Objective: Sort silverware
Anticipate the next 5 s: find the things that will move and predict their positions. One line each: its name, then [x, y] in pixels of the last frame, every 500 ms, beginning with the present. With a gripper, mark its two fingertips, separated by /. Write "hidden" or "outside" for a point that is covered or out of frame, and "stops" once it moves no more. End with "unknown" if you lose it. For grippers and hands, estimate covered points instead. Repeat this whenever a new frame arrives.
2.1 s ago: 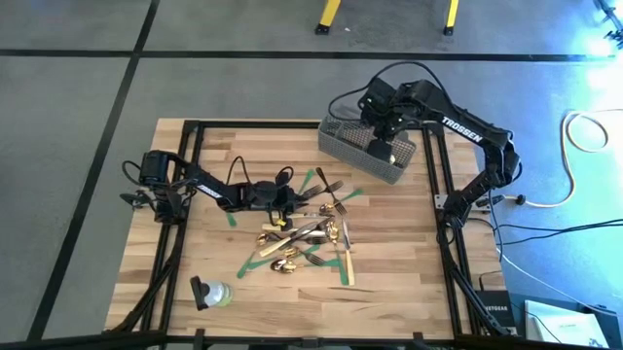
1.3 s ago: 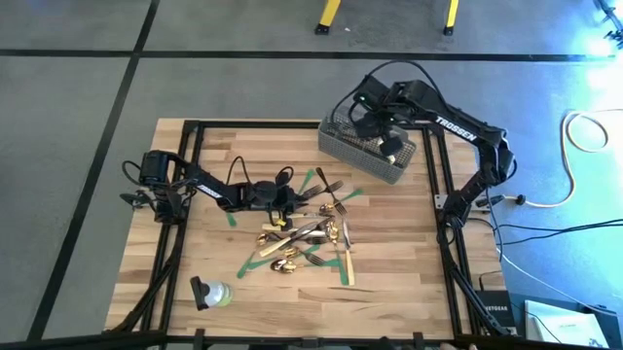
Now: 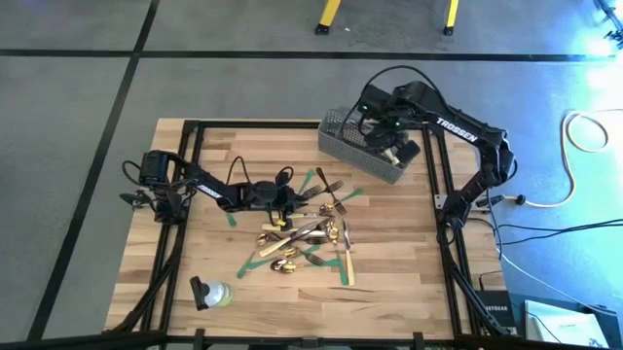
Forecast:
robot's right gripper: [383, 142]/[383, 142] [385, 141]/[385, 141] [380, 154]/[380, 154] [393, 162]/[394, 158] [381, 149]/[387, 138] [384, 146]/[393, 136] [383, 144]/[387, 138] [387, 140]/[388, 139] [396, 132]/[398, 131] [406, 135]/[407, 134] [403, 142]/[407, 138]

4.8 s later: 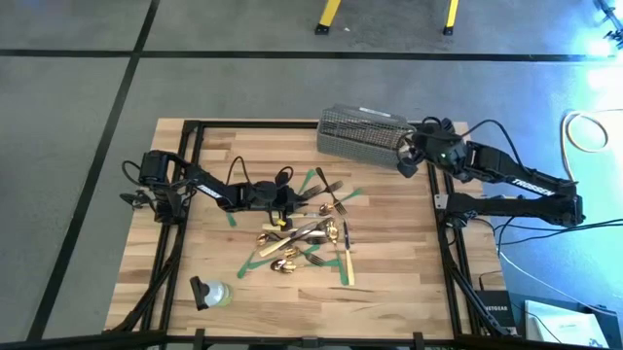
robot's right gripper: [405, 137]/[406, 136] [401, 142]/[407, 136] [383, 159]/[386, 152] [362, 226]/[361, 219] [349, 273]/[343, 268] [343, 272]/[336, 270] [351, 271]/[344, 270] [354, 274]/[346, 274] stops

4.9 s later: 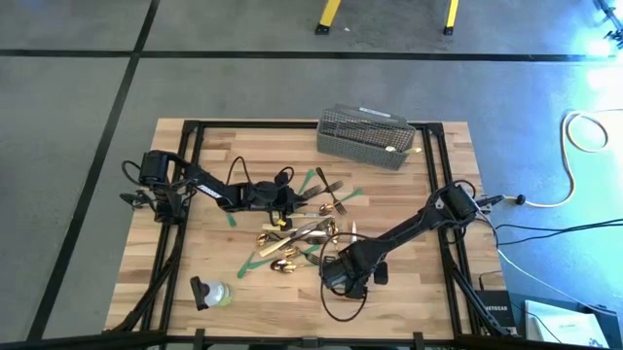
cream-handled knife: [352, 254] [355, 251] hidden [349, 236] [375, 186] [393, 148] [393, 140] [391, 139] [387, 142] stops
robot's right gripper: [354, 277]/[350, 276] [353, 277]/[349, 275] [345, 272]/[340, 269] [346, 243]/[342, 239] [369, 187]/[366, 182] [387, 150]/[386, 144] [385, 144]/[383, 138] stops

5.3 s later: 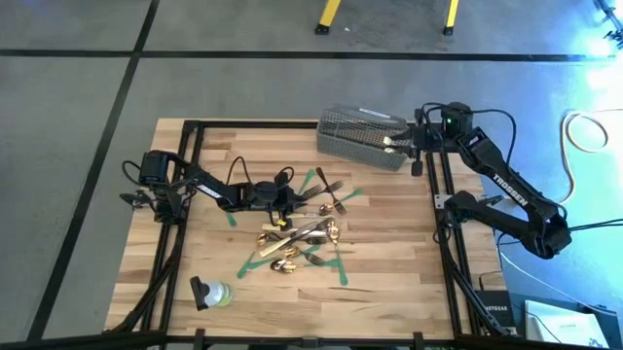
robot's left gripper: [307, 200]/[307, 203] [307, 200]/[307, 203] [307, 200]/[307, 203] [306, 198]/[307, 201] [303, 220]/[303, 223] [302, 216]/[302, 219] [301, 211]/[302, 221] [300, 210]/[300, 220] [300, 213]/[300, 223] [301, 217]/[301, 222] [301, 219]/[301, 224]
robot's right gripper: [387, 145]/[387, 140] [387, 146]/[388, 138] [386, 147]/[387, 138] [383, 152]/[382, 143] [375, 208]/[369, 201] [340, 234]/[336, 226] [330, 250]/[324, 242] [325, 252]/[321, 244] stops

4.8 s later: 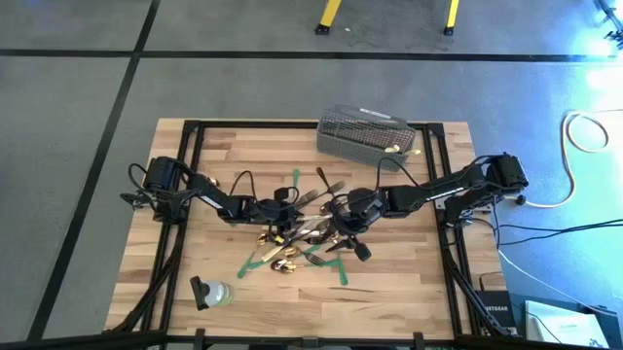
robot's left gripper: [301, 219]/[301, 224] [303, 216]/[303, 222] [307, 214]/[307, 220] [304, 223]/[304, 228] [301, 224]/[301, 230] [300, 223]/[300, 228] [301, 222]/[301, 228] [301, 218]/[301, 223] [302, 215]/[302, 221] [296, 211]/[296, 216] [291, 209]/[291, 214]

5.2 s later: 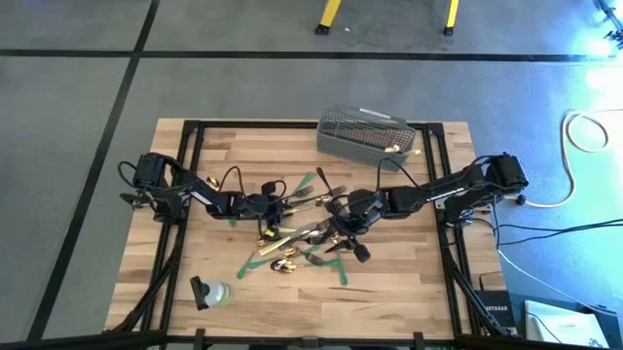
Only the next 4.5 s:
green-handled utensil: [294, 192] [296, 196] [298, 200] [295, 202] [290, 202] [285, 203] stops
dark metal fork: [290, 198] [288, 202] [289, 209] [288, 212] [283, 212] [279, 213] stops
robot's left gripper: [290, 209]/[291, 215] [290, 211]/[291, 216] [292, 221]/[292, 226] [294, 220]/[294, 225] [292, 218]/[292, 229] [280, 217]/[280, 229] [283, 220]/[282, 233] [282, 216]/[282, 229] [285, 221]/[284, 234] [283, 223]/[282, 235]

